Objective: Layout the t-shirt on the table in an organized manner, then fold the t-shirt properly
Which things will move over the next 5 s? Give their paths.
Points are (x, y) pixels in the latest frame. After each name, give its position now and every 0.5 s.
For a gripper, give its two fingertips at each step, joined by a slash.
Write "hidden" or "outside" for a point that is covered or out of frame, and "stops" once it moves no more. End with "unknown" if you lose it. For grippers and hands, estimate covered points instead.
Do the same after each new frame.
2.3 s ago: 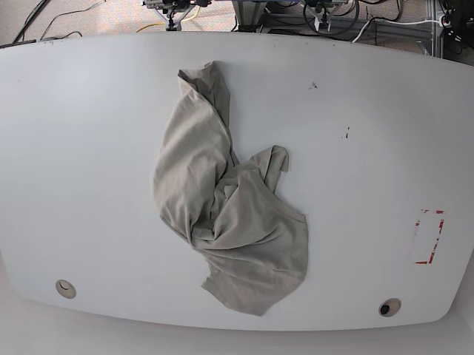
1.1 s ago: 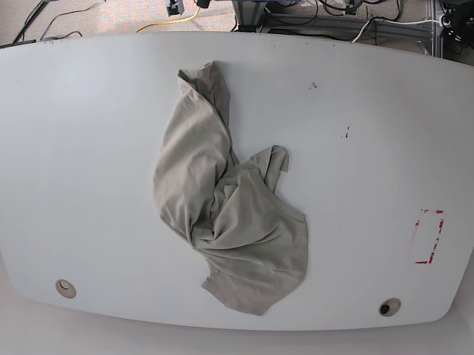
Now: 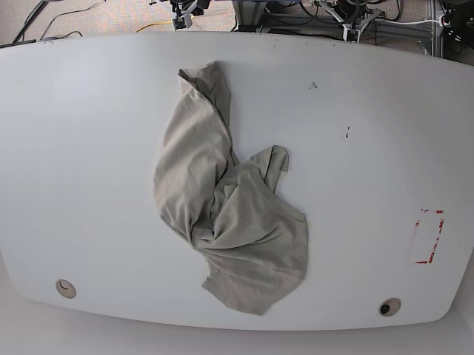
robot's left gripper: (346, 33)/(346, 33) (349, 32)/(349, 32) (349, 20)/(349, 20) (364, 11)/(364, 11) (369, 13)/(369, 13) (374, 22)/(374, 21) (382, 23)/(382, 23) (390, 30)/(390, 30) (401, 53)/(400, 53) (399, 85)/(399, 85) (405, 128)/(399, 127)
robot's right gripper: (200, 16)/(199, 16) (195, 9)/(195, 9) outside outside outside outside outside (146, 6)/(145, 6) (146, 31)/(145, 31) (159, 76)/(159, 76) (196, 119)/(190, 120)

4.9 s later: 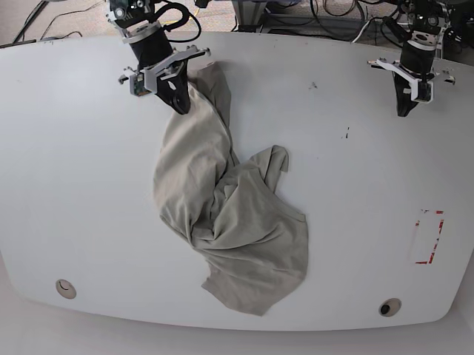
robot's left gripper: (404, 117)/(403, 117) (399, 145)/(377, 138) (399, 148)/(377, 141) (400, 147)/(377, 140) (400, 146)/(377, 139) (399, 144)/(377, 137) (399, 145)/(377, 138) (399, 145)/(377, 138) (400, 150)/(377, 143) (404, 156)/(381, 149) (395, 156)/(373, 147)
robot's right gripper: (185, 112)/(185, 113) (206, 124)/(189, 128) (219, 105)/(197, 114) (223, 92)/(203, 104) (207, 108)/(187, 118) (210, 108)/(190, 119) (214, 105)/(195, 116) (206, 115)/(192, 123) (193, 132)/(192, 132) (182, 150)/(181, 150) (125, 181)/(125, 181)

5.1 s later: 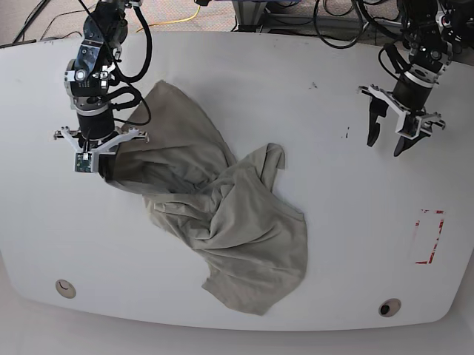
grey t-shirt: (220, 204) (202, 196) (196, 191) (195, 190) (194, 189) (193, 189) stops
robot's left gripper: (394, 156)/(371, 147) (391, 157)/(369, 148) (384, 158)/(361, 148) (385, 163)/(363, 153) (388, 176)/(366, 167) (387, 173)/(365, 164) (388, 176)/(366, 168) (384, 180)/(363, 171) (383, 189)/(361, 180) (355, 214)/(334, 205) (321, 219)/(302, 210)
robot's right gripper: (110, 178)/(109, 178) (81, 155)/(79, 155) (99, 148)/(67, 142) (142, 154)/(107, 159) (131, 156)/(99, 161) (117, 138)/(86, 145) (104, 133)/(75, 138) (97, 133)/(81, 136) (94, 134)/(93, 134) stops

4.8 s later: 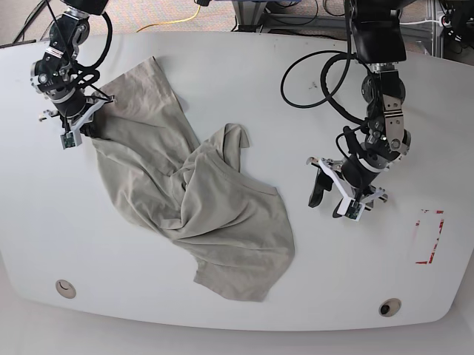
grey t-shirt: (191, 186) (191, 186) (191, 186) (191, 185) (191, 185) (196, 182) (202, 177) (208, 173) (220, 183) (223, 201) (217, 234)
robot's left gripper: (334, 218)/(314, 209) (308, 214)/(281, 202) (301, 210)/(272, 202) (288, 213)/(260, 206) (278, 214)/(252, 208) (260, 207)/(259, 206) (280, 233)/(278, 233) (300, 279)/(298, 278) (311, 320)/(309, 319) (324, 341)/(322, 340) outside
robot's right gripper: (93, 137)/(92, 137) (93, 136)/(92, 137) (93, 136)/(92, 137) (93, 137)/(92, 137) (93, 137)/(93, 137) (95, 137)/(94, 137) (104, 141)/(103, 141) (112, 142)/(111, 142) (119, 148)/(118, 148) (86, 187)/(86, 187) (52, 226)/(51, 226)

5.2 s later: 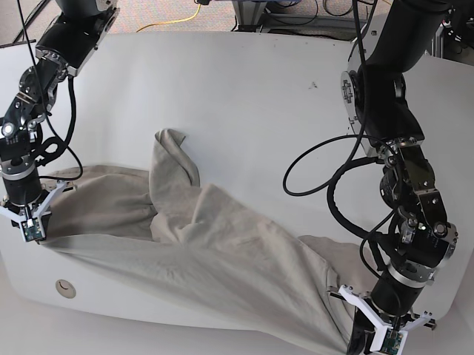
grey t-shirt: (215, 250) (207, 266) (199, 283) (198, 290) (227, 260) (236, 229) (239, 197) (241, 170) (238, 160) (237, 156) (237, 155)
robot's left gripper: outside outside outside outside (390, 354)/(388, 354) (390, 272)/(388, 271) (401, 202)/(399, 201) (401, 156)/(400, 155) (410, 132)/(403, 128) (422, 116)/(396, 101) (448, 150)/(421, 138)
robot's right gripper: (37, 243)/(36, 243) (2, 280)/(2, 280) outside (2, 295)/(1, 295) (48, 242)/(47, 242) (77, 190)/(76, 191) (101, 141)/(101, 142) (117, 109)/(109, 112) (123, 90)/(106, 97) (128, 75)/(100, 87) (119, 103)/(90, 113)

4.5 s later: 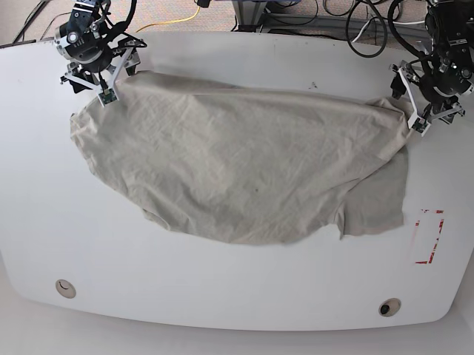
grey t-shirt: (237, 156) (237, 155) (237, 155) (237, 155) (237, 155) (237, 155) (236, 154) (231, 152) (221, 146) (211, 140) (209, 139)
robot's left gripper: (422, 116)/(396, 101) (448, 150)/(421, 138) (468, 204)/(439, 195) (460, 206)/(432, 198) (464, 197)/(436, 189) (467, 183)/(439, 176) (469, 179)/(440, 172) (466, 178)/(437, 171) (442, 181)/(414, 171) (417, 184)/(389, 171) (394, 179)/(362, 167)
robot's right gripper: (128, 75)/(100, 87) (119, 103)/(90, 113) (119, 163)/(88, 172) (139, 210)/(110, 218) (160, 231)/(134, 236) (171, 207)/(147, 211) (162, 205)/(149, 207) (138, 193)/(137, 193) (108, 159)/(107, 159) (99, 135)/(98, 135) (110, 137)/(88, 140)

